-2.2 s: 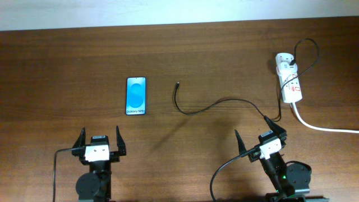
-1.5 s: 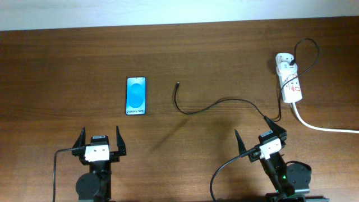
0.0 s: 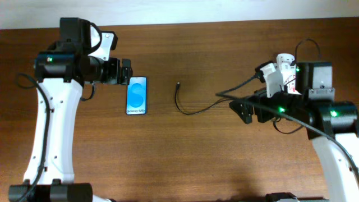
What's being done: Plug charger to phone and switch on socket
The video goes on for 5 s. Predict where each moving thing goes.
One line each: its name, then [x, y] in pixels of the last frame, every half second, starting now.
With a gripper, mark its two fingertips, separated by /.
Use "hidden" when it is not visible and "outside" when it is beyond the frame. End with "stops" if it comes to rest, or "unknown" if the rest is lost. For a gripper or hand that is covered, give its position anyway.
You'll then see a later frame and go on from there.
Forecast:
blue-screen smartphone: [136, 96] [136, 96] [136, 96] [140, 94] [151, 91] [163, 90] [171, 89] [178, 82] [185, 76] [186, 75] [184, 78]
robot's left gripper: [102, 71]/[131, 73] [122, 87]/[147, 85] [126, 96]/[148, 95] [130, 97]/[148, 95] [149, 93]/[164, 82] [162, 99]/[172, 82] [167, 101]/[175, 83] [183, 89]/[188, 67] stops
robot's right gripper: [231, 105]/[255, 94] [227, 104]/[248, 94] [227, 104]/[248, 94] [227, 104]/[248, 95] [227, 104]/[248, 95] [223, 93]/[244, 93] [224, 77]/[240, 88] [225, 80]/[242, 91] stops

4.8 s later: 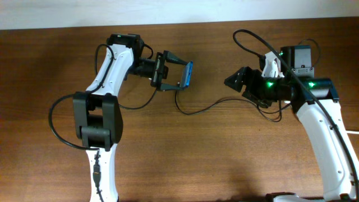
blue-screen smartphone: [186, 75] [180, 82] [175, 89] [172, 94] [201, 86] [237, 82] [227, 65] [213, 48] [214, 48] [214, 46] [209, 42]
robot's left gripper: [184, 86]/[188, 64] [165, 102]/[173, 85] [167, 102]/[175, 85] [169, 102]/[177, 85] [170, 100]/[178, 82] [184, 63]/[187, 52] [197, 66]/[199, 54] [211, 51]/[215, 37] [211, 45]/[215, 30] [213, 41]/[215, 34] [214, 38]/[214, 37]
robot's right gripper: [226, 82]/[243, 94] [201, 87]/[220, 94] [172, 93]/[182, 96] [174, 93]/[176, 93] [179, 96]/[179, 97] [255, 97]/[255, 97] [225, 67]/[225, 67] [219, 56]/[219, 56] [217, 51]/[217, 52] [214, 49]/[214, 50] [214, 48]/[214, 48]

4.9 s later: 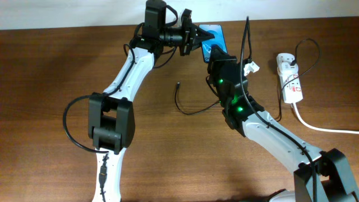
blue-screen smartphone: [213, 43] [191, 35] [127, 54] [120, 57] [119, 58] [121, 58] [124, 60] [127, 61] [144, 50] [158, 41] [160, 41]
black charging cable: [254, 103] [254, 103] [254, 103] [254, 103] [254, 103] [253, 103] [252, 104] [251, 104] [253, 99] [253, 95] [248, 91]
robot's left gripper: [214, 38]/[214, 37] [191, 29]/[191, 28] [126, 48]/[126, 48] [116, 51]/[116, 50] [118, 52]/[118, 51] [119, 52]/[119, 51] [119, 54]/[120, 54] [126, 55]/[126, 55] [148, 37]/[148, 37] [158, 33]/[158, 33] [161, 33]/[161, 32]
robot's right gripper: [214, 48]/[214, 48] [205, 48]/[205, 57] [185, 107]/[199, 109] [181, 86]/[199, 86] [177, 87]/[184, 89] [175, 91]/[177, 92] [172, 90]/[172, 90] [174, 96]/[174, 96] [195, 88]/[195, 88] [203, 87]/[203, 87] [183, 88]/[183, 88]

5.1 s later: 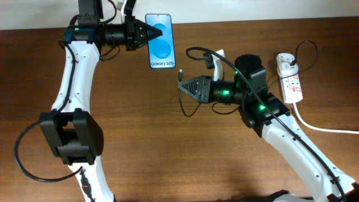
blue-screen smartphone: [160, 41] [164, 43] [169, 45] [173, 47] [169, 49] [166, 51] [158, 83] [155, 94] [154, 96] stops
black charging cable: [247, 90] [240, 91] [240, 91] [241, 91] [240, 92] [240, 92] [235, 101] [233, 104] stops
robot's left gripper: [161, 33]/[161, 32] [164, 35]/[164, 34] [169, 37]/[169, 37] [174, 38]/[174, 38] [175, 39]/[175, 38] [170, 37]/[170, 37] [157, 78]/[157, 78] [158, 87]/[158, 87] [140, 95]/[150, 93] [101, 52]/[133, 50] [101, 53]/[133, 50]
robot's right gripper: [179, 86]/[179, 86] [168, 90]/[168, 90] [168, 90]/[168, 90] [170, 88]/[170, 88] [174, 87]/[174, 87] [182, 86]/[187, 87] [192, 105]/[200, 106] [192, 106]/[200, 107] [192, 106]/[201, 107] [261, 75]/[274, 79] [325, 76]/[338, 87]

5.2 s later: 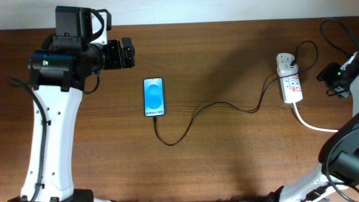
robot's left gripper: [101, 53]/[133, 50] [101, 53]/[133, 50] [101, 53]/[133, 50] [101, 53]/[133, 50] [101, 53]/[133, 50] [101, 53]/[133, 50] [101, 53]/[133, 50] [101, 53]/[133, 50] [101, 53]/[133, 50] [96, 55]/[129, 52] [90, 71]/[125, 73]
robot's right gripper: [320, 76]/[333, 86] [308, 74]/[320, 83] [295, 74]/[308, 82] [298, 82]/[315, 95] [278, 81]/[306, 82] [273, 91]/[303, 90] [251, 105]/[285, 93] [242, 124]/[272, 115] [240, 127]/[269, 118] stops

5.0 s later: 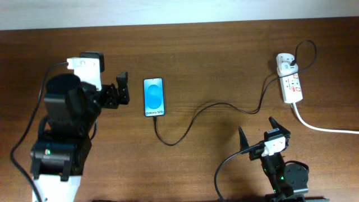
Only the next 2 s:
robot's left gripper: [90, 71]/[125, 73] [93, 114]/[126, 119] [99, 125]/[129, 130] stops

